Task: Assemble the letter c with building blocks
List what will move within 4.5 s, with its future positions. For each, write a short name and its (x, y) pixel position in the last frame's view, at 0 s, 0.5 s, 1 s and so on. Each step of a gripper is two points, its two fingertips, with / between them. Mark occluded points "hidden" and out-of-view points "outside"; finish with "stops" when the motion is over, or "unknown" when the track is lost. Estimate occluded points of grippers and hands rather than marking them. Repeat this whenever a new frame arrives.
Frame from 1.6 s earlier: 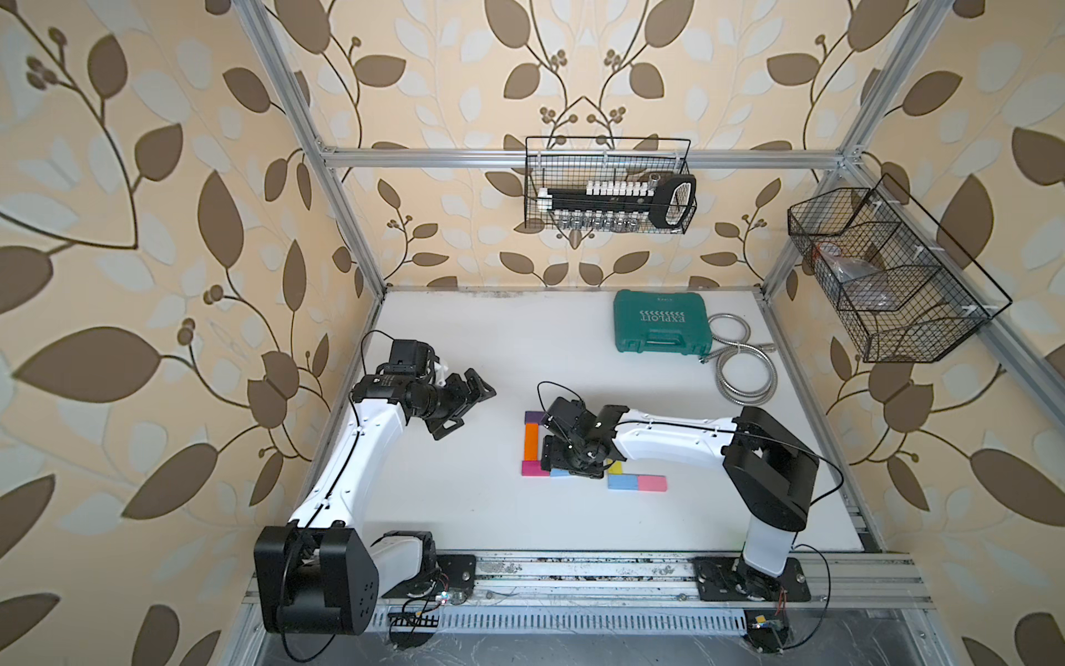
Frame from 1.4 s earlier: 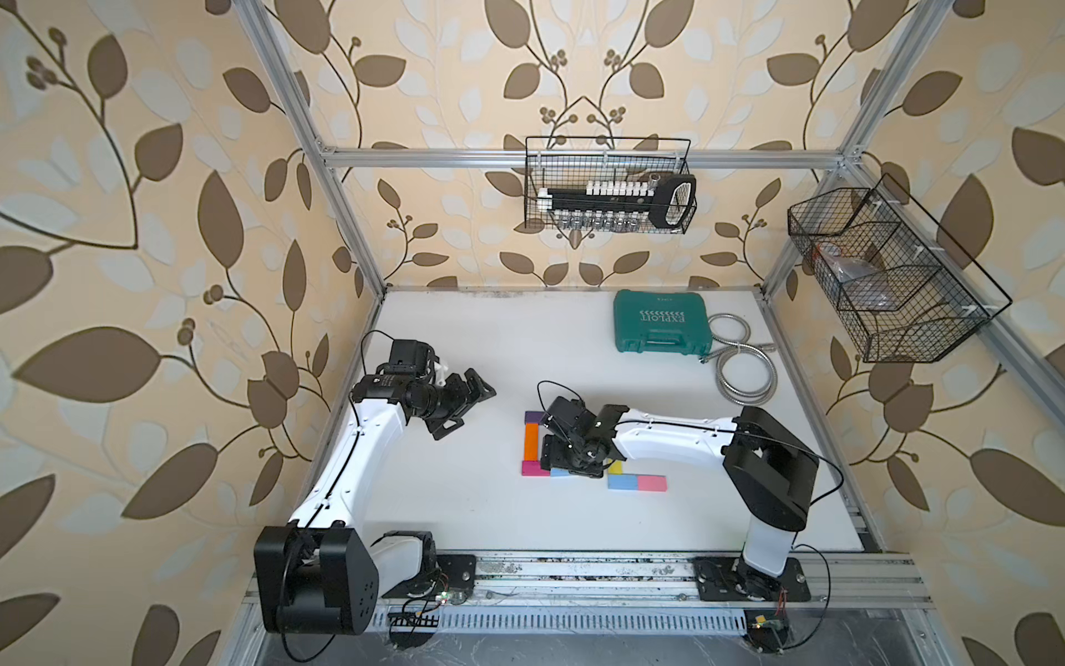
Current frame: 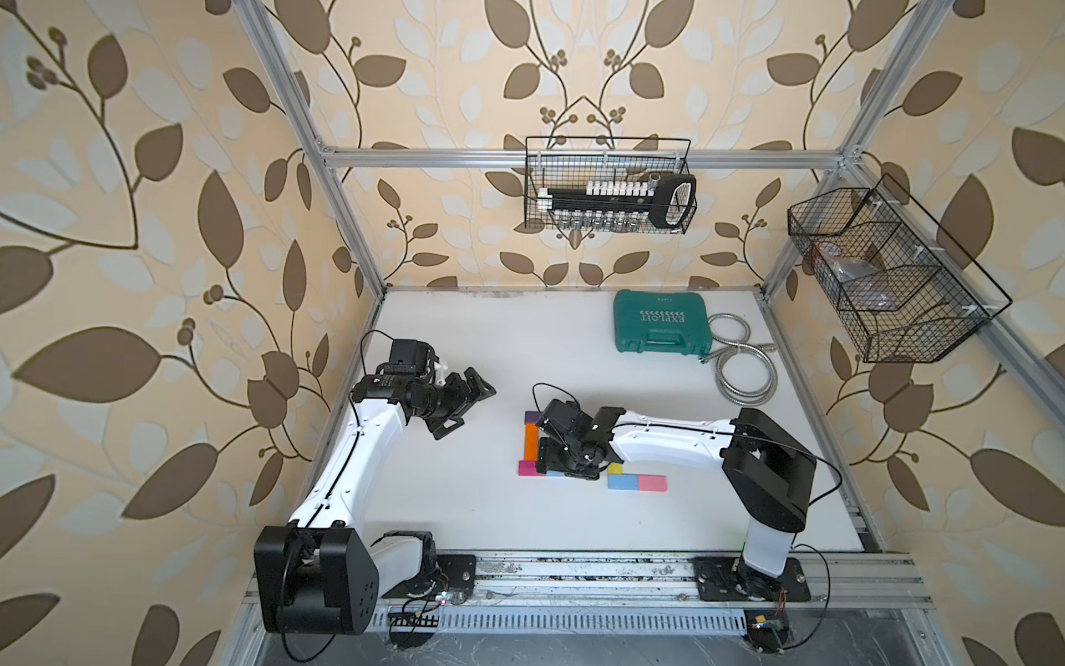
robot's left gripper: (464, 420)/(494, 392) (465, 420)/(494, 392) (454, 379)/(488, 354) (428, 351)/(472, 339) (421, 391)/(465, 388) (433, 398)/(474, 399) (438, 391)/(477, 391) stops
robot's right gripper: (539, 465)/(574, 470) (544, 465)/(579, 471) (632, 377)/(672, 392) (736, 345)/(781, 367) (725, 363)/(771, 375) (705, 382)/(749, 387) (691, 384)/(731, 387) (688, 379)/(728, 380) (689, 379)/(729, 380) (681, 393)/(720, 390)

